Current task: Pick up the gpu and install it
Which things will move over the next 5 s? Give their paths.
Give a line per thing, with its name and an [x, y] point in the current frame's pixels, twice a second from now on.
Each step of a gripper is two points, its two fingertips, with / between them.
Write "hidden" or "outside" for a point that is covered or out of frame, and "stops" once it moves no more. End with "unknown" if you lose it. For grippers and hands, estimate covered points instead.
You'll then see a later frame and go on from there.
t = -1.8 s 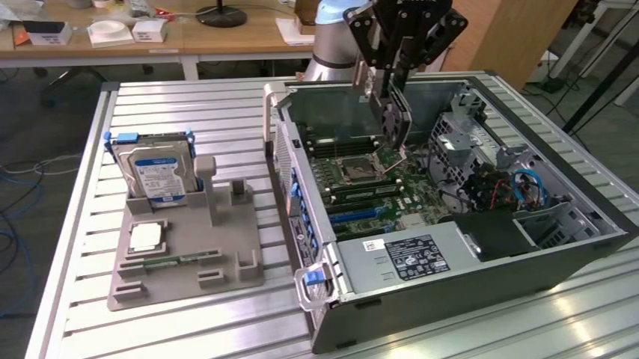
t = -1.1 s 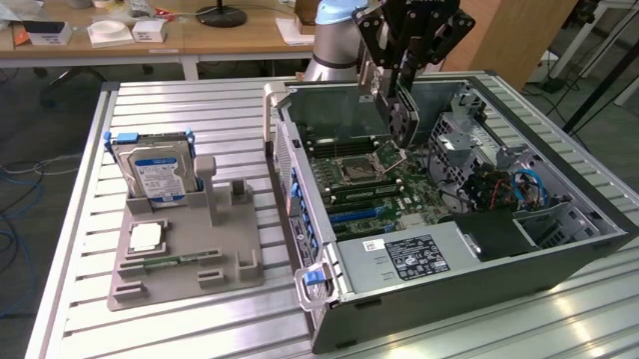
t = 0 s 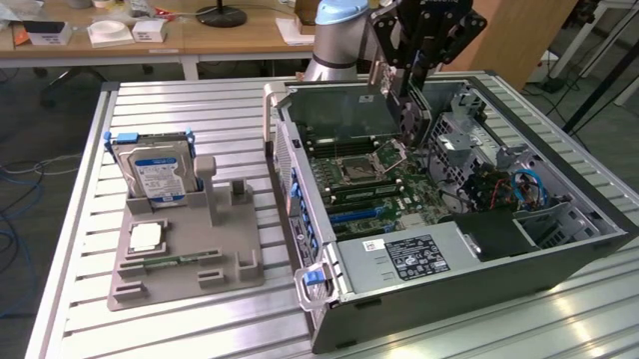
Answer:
graphics card: [405, 103] [409, 102] [413, 101] [417, 100] [420, 100] [425, 99] stops
gripper: [410, 93]/[398, 93] [414, 93]/[403, 93] [419, 92]/[407, 93] [423, 92]/[412, 93] [428, 92]/[416, 92] [432, 91]/[421, 92] stops

